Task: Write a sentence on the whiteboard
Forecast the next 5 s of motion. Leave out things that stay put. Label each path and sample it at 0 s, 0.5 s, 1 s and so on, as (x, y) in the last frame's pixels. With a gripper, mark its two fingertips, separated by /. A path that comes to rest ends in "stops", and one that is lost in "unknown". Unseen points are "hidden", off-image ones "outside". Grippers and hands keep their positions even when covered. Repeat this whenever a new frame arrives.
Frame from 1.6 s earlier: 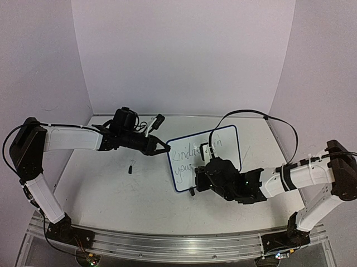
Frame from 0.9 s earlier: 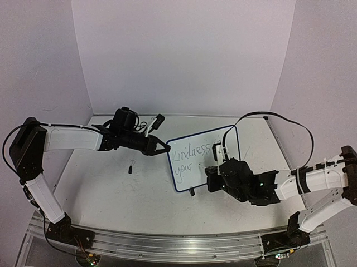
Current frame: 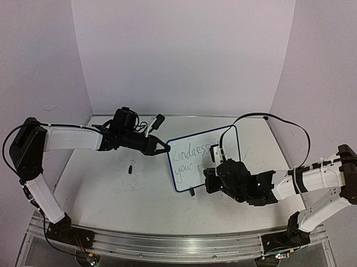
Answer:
white marker: (209, 174) (208, 173) (206, 173) (205, 172) (206, 176) (207, 172) (208, 173) (210, 173) (212, 169) stops
robot's right gripper: (205, 172)/(206, 171) (205, 170)/(207, 169) (201, 167)/(203, 167) (202, 170)/(203, 170) (203, 173)/(204, 173) (203, 168)/(205, 168) (206, 173)/(208, 172) (206, 169)/(208, 169) (211, 165)/(213, 165) (209, 167)/(210, 166) (209, 167)/(211, 167)

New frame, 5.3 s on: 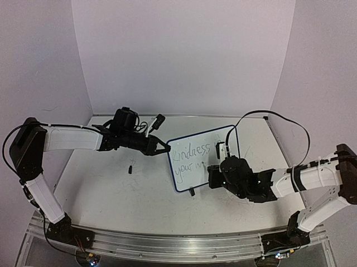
white marker: (213, 171) (214, 171) (215, 170) (215, 170) (218, 168) (221, 166) (223, 166) (221, 170) (220, 167) (218, 166) (217, 167)
robot's right gripper: (209, 168)/(211, 168) (209, 169)/(211, 169) (211, 170)/(213, 170) (212, 167)/(214, 167) (209, 165)/(211, 165) (210, 168)/(212, 168) (219, 164)/(221, 164) (216, 167)/(218, 167) (217, 165)/(218, 164) (214, 163)/(215, 163) (213, 164)/(215, 164)

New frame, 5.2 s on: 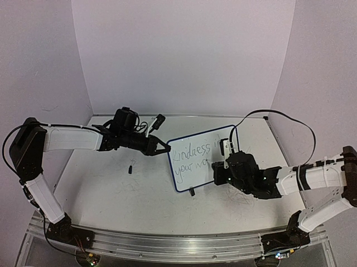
white marker: (217, 168) (217, 173) (218, 167) (222, 166) (223, 169) (223, 168) (221, 167) (221, 164) (221, 161) (223, 166) (225, 169)
robot's right gripper: (213, 165)/(215, 165) (213, 170)/(215, 170) (214, 164)/(216, 164) (219, 162)/(221, 162) (219, 166)/(220, 166) (219, 165)/(221, 165) (217, 165)/(219, 165) (217, 169)/(218, 169) (218, 161)/(220, 161) (219, 163)/(220, 163) (222, 166)/(223, 166)

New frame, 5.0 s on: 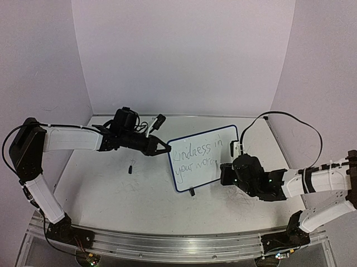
white marker: (225, 169) (228, 166) (227, 165) (225, 165) (226, 168) (226, 169) (229, 168) (230, 168) (229, 167) (227, 163) (223, 161)
robot's right gripper: (222, 166)/(223, 166) (223, 163)/(225, 163) (223, 162)/(225, 162) (221, 163)/(223, 163) (222, 165)/(224, 165) (223, 167)/(224, 167) (223, 166)/(225, 166) (226, 165)/(227, 165) (228, 162)/(230, 162) (221, 160)/(223, 160) (218, 157)/(219, 157)

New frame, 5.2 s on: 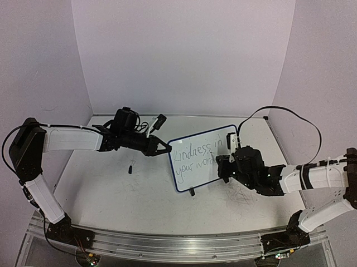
white marker: (221, 160) (223, 166) (227, 168) (235, 162) (245, 155) (242, 152) (240, 153) (240, 153) (231, 151) (195, 151) (182, 159)
dark marker cap: (130, 170) (130, 170) (130, 170) (130, 170) (130, 170) (130, 170) (130, 170) (130, 170) hidden (148, 150) (153, 161)
robot's left gripper: (170, 150)/(170, 150) (170, 150)/(170, 150) (170, 150)/(171, 150) (166, 151)/(170, 154) (149, 135)/(160, 140) (126, 160)/(138, 159) (127, 168)/(134, 168) (128, 169)/(130, 169) (125, 155)/(127, 155) (146, 152)/(147, 153) (151, 161)/(152, 163)
robot's right gripper: (218, 158)/(219, 158) (220, 164)/(221, 164) (221, 167)/(223, 167) (238, 149)/(240, 149) (242, 151)/(243, 151) (236, 149)/(238, 149) (235, 150)/(237, 150) (235, 150)/(237, 150) (229, 148)/(231, 148) (191, 150)/(191, 150) (178, 160)/(179, 159)

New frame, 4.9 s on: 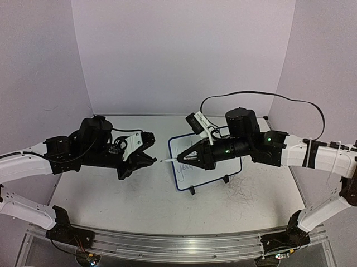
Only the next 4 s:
white marker: (182, 159) (181, 159) (179, 160) (177, 162) (175, 165) (169, 174) (170, 184) (179, 197) (179, 204)
dark marker cap: (153, 161) (155, 163) (155, 164) (154, 166) (156, 169) (155, 177) hidden (165, 197) (165, 201)
robot's left gripper: (151, 161)/(152, 163) (153, 162)/(154, 164) (154, 165)/(154, 167) (153, 166)/(153, 168) (155, 168)/(155, 170) (158, 179)/(158, 181) (163, 166)/(164, 172) (135, 143)/(147, 159) (121, 110)/(143, 120)
robot's right gripper: (179, 159)/(179, 158) (176, 160)/(177, 159) (176, 160)/(176, 159) (173, 162)/(174, 161) (171, 166)/(172, 165) (164, 177)/(164, 177) (170, 185)/(170, 185) (175, 198)/(177, 196) (198, 155)/(218, 146)

